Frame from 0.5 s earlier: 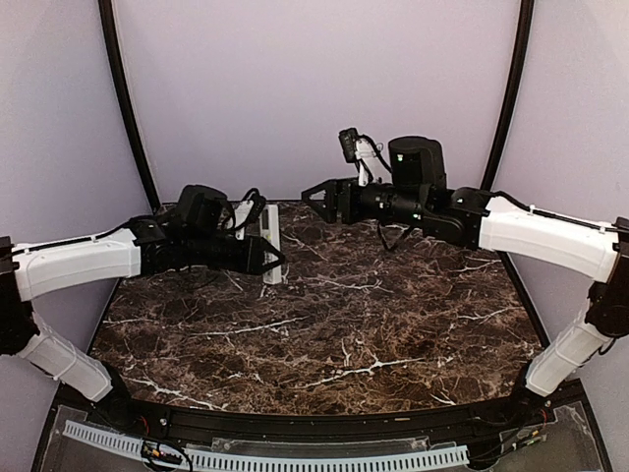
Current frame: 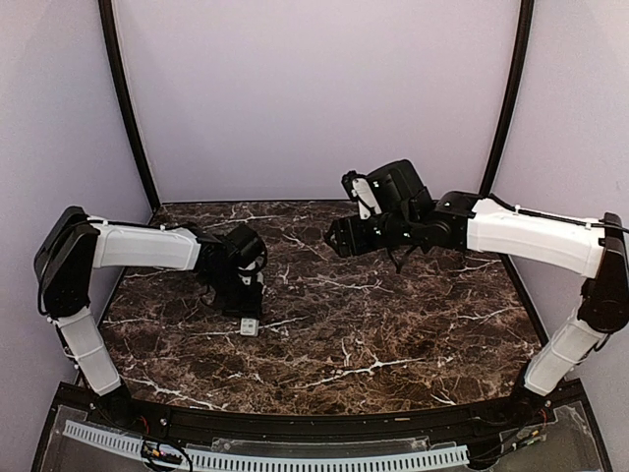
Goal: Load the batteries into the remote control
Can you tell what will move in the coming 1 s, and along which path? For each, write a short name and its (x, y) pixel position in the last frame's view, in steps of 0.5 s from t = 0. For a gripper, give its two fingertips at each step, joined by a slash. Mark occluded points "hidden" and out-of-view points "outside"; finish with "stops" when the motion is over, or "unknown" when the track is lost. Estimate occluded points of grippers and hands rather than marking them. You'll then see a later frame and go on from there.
robot's left gripper: (246, 317)/(260, 317) (234, 327)/(272, 326) (192, 254)/(228, 240)
robot's right gripper: (327, 238)/(356, 231) (331, 247)/(361, 238) (388, 241)/(418, 237)

